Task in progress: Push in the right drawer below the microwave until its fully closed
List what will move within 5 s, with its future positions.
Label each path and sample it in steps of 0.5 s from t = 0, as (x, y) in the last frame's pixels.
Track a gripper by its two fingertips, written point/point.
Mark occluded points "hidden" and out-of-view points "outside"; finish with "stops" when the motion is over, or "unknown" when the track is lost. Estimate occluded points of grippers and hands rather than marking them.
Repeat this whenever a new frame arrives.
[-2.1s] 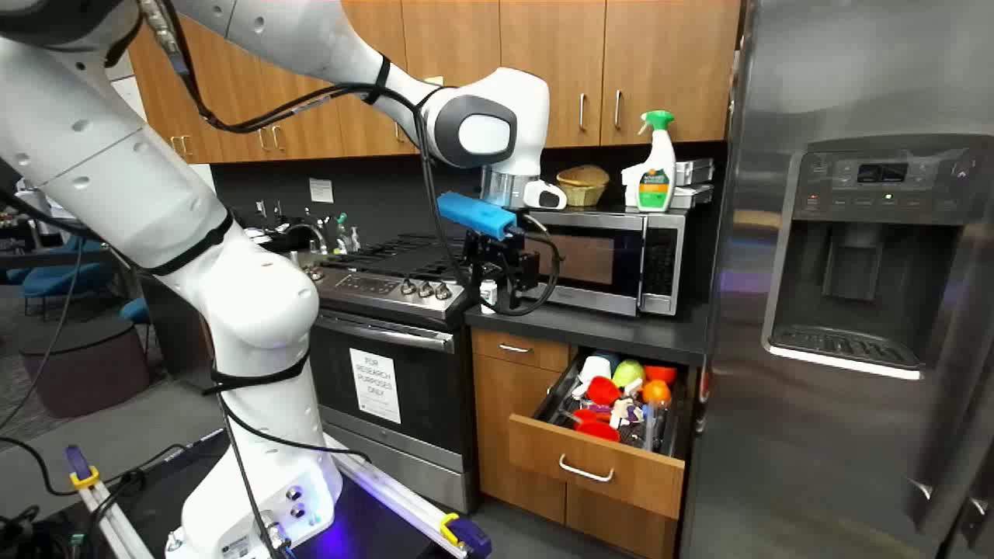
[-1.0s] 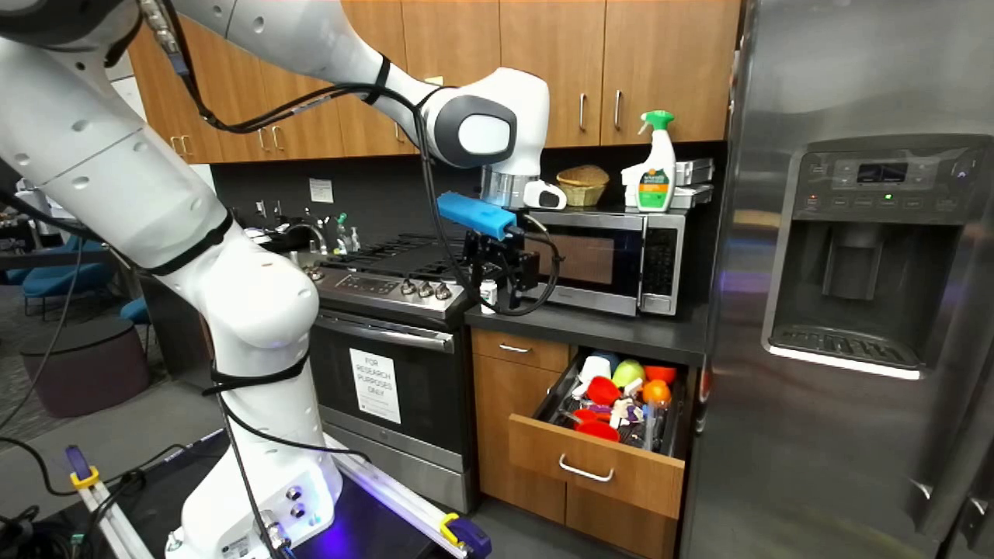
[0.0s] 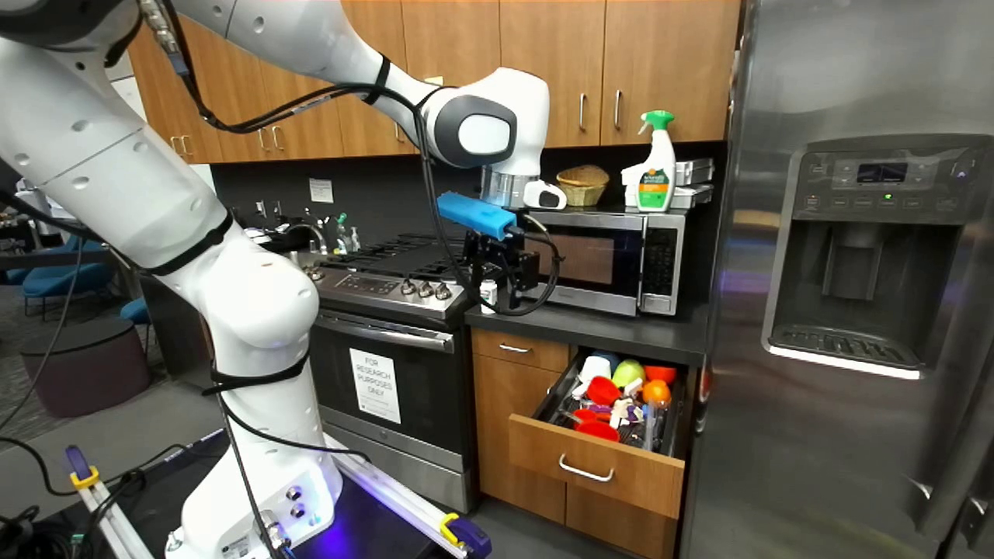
gripper: (515, 307)/(479, 289) (515, 307)/(479, 289) (523, 313)/(486, 296) (540, 326)/(501, 311) (558, 347)/(514, 333) (562, 376)/(515, 358) (559, 401)/(509, 382) (566, 427)/(513, 406) (512, 437)/(466, 404) (519, 432)/(472, 401) (533, 445)/(482, 416)

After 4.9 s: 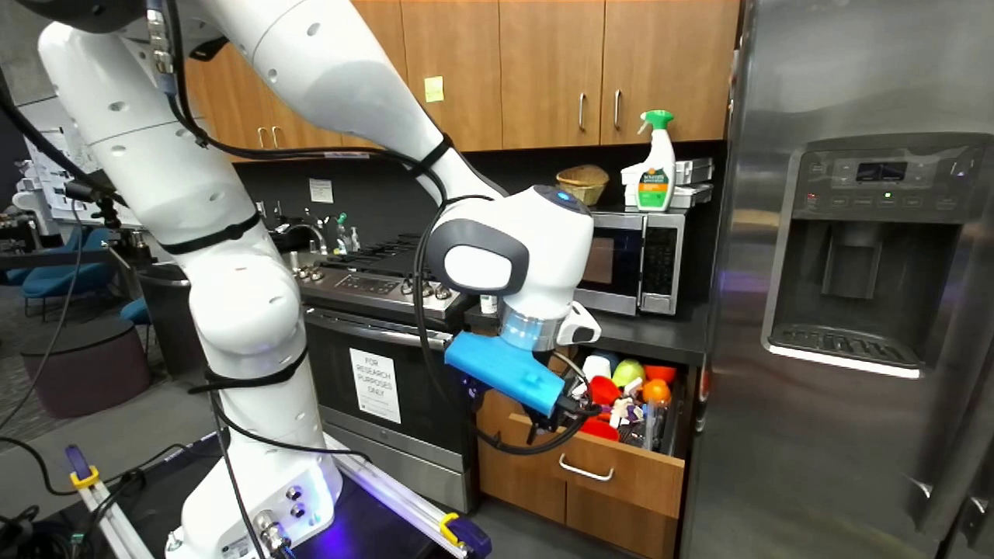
gripper: (531, 440)/(480, 412) (534, 454)/(485, 424) (543, 469)/(495, 437) (547, 471)/(499, 439) (547, 471)/(499, 439) (547, 471)/(499, 439) (547, 471)/(499, 439) (547, 471)/(499, 439) (547, 470)/(498, 438) (546, 479)/(498, 448) (556, 499)/(508, 470)

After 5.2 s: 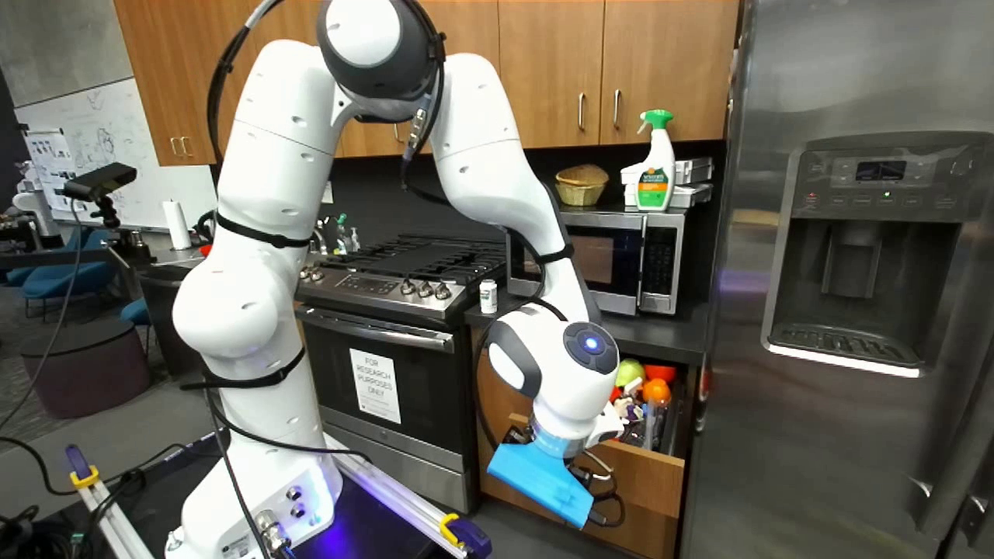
wooden drawer with metal handle: (604, 432) (604, 432) (604, 431) (607, 428) (611, 423) (614, 418) (618, 412) (622, 405) stops
gripper: (561, 502)/(515, 474) (573, 505)/(528, 481) (581, 502)/(538, 480) (571, 477)/(531, 457) (577, 469)/(539, 450) (589, 460)/(552, 441) (586, 439)/(552, 421) (582, 421)/(549, 405) (580, 412)/(549, 396) stops

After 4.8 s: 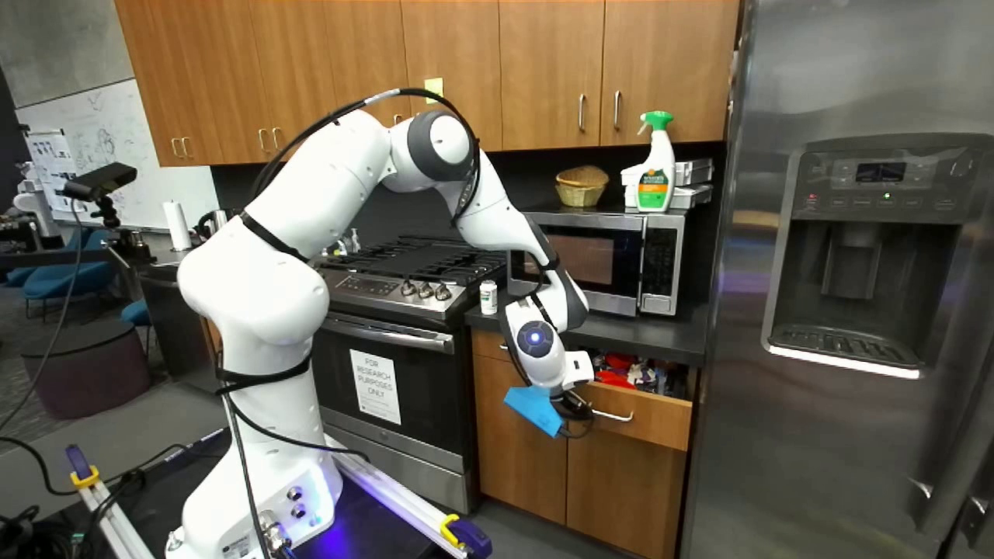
gripper: (578, 414)/(550, 395) (580, 410)/(552, 391) (580, 405)/(553, 388) (582, 407)/(556, 390) (583, 401)/(559, 386) (580, 400)/(556, 385) (559, 426)/(533, 409) (579, 420)/(550, 403) (568, 423)/(536, 404) (554, 434)/(522, 412) (571, 457)/(532, 431)

